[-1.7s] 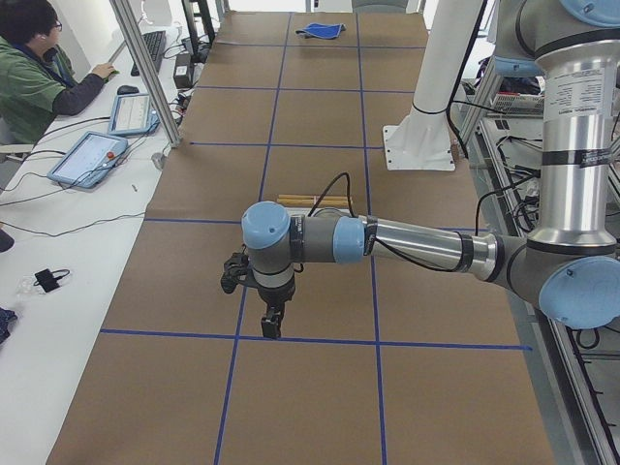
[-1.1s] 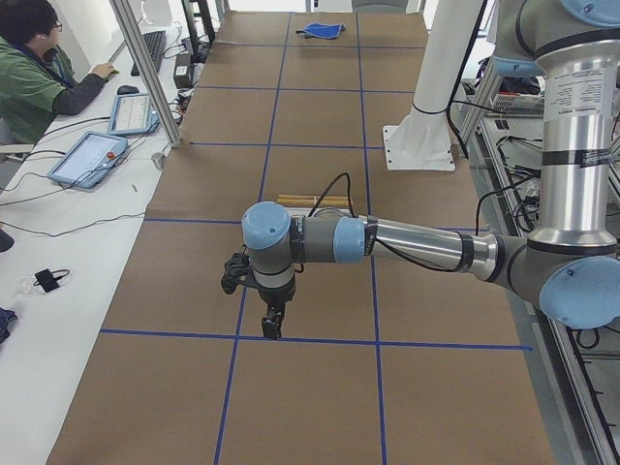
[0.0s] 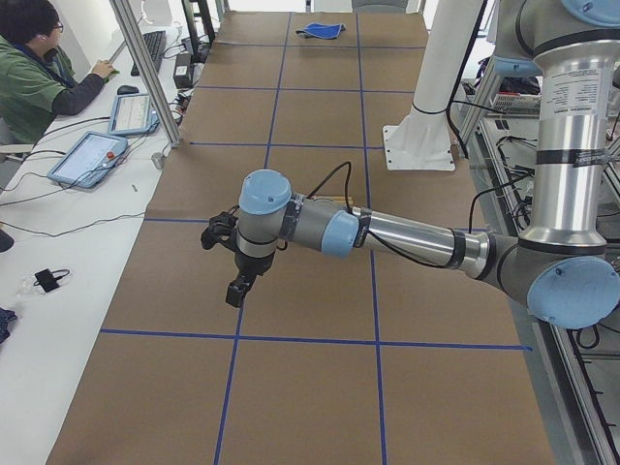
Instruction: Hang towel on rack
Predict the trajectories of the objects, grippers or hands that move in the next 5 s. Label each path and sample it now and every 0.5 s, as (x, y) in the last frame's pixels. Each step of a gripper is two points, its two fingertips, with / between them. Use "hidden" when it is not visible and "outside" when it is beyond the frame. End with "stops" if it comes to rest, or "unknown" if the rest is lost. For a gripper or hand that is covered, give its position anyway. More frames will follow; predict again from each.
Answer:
blue towel: (322, 31) (322, 31) (322, 31) (322, 31) (322, 31) (322, 31) (316, 32) (301, 37) (290, 51) (279, 65) (271, 77)
robot's left gripper: (233, 301)/(255, 274) (226, 295)/(250, 270) (226, 293)/(250, 268) (226, 292)/(250, 267) (225, 291)/(249, 266) (225, 291)/(249, 266) (225, 291)/(250, 267) (226, 291)/(249, 265) (233, 272)/(251, 243) (244, 228)/(251, 195) (249, 168)/(261, 140)
robot's right gripper: (310, 9)/outside (320, 19)/(315, 10) (324, 31)/(319, 23) (319, 34)/(314, 26) (317, 34)/(315, 30) (316, 33)/(316, 32) (310, 32)/(310, 32) (297, 28)/(297, 28) (282, 25)/(282, 25) (273, 40)/(273, 40) (268, 61)/(268, 61)

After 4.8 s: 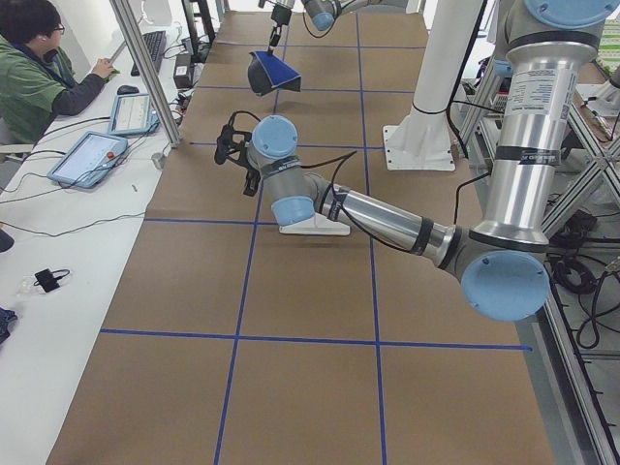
blue towel: (272, 74) (269, 84) (266, 94) (266, 101) (269, 103) (273, 103) (279, 102) stops
robot's left gripper: (249, 190)/(257, 159) (256, 146)/(270, 122) (269, 139)/(281, 116) (286, 125)/(295, 102) (302, 114)/(310, 91) (297, 110)/(303, 88) (291, 114)/(299, 92) (290, 118)/(299, 97) (293, 119)/(302, 98) (300, 118)/(309, 99) (303, 110)/(304, 107)
robot's right gripper: (269, 55)/(269, 55) (272, 69)/(272, 69) (271, 77)/(271, 77) (265, 79)/(265, 79) (264, 80)/(264, 80) (271, 86)/(271, 86) (280, 83)/(280, 83) stops

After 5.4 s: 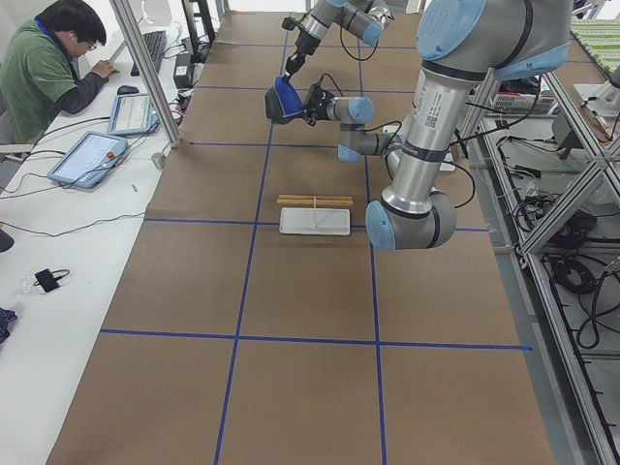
blue towel: (283, 102) (295, 122) (291, 125) (286, 125) (285, 150) (282, 174) (280, 192) (277, 209) (277, 219) (278, 215) (279, 212)
robot's left gripper: (304, 108)/(304, 108) (305, 102)/(305, 102) (306, 93)/(306, 93) (294, 103)/(294, 103) (292, 129)/(292, 129) (291, 158)/(291, 157) (281, 181)/(282, 181) (274, 205)/(275, 204) (266, 215)/(284, 203) (252, 227)/(275, 208) (236, 278)/(255, 252)
robot's right gripper: (284, 82)/(284, 82) (282, 77)/(286, 76) (280, 66)/(282, 59) (281, 54)/(280, 44) (287, 42)/(284, 32) (297, 24)/(291, 15) (302, 18)/(296, 10) (302, 18)/(296, 10) (303, 18)/(297, 10) (307, 19)/(302, 10) (314, 14)/(310, 6)

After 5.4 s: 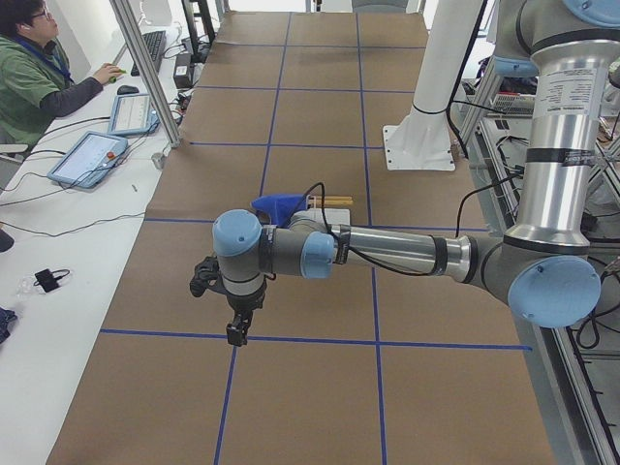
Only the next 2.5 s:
robot's left gripper: (243, 341)/(258, 308) (259, 343)/(270, 308) (262, 341)/(273, 306) (264, 342)/(275, 307) stops

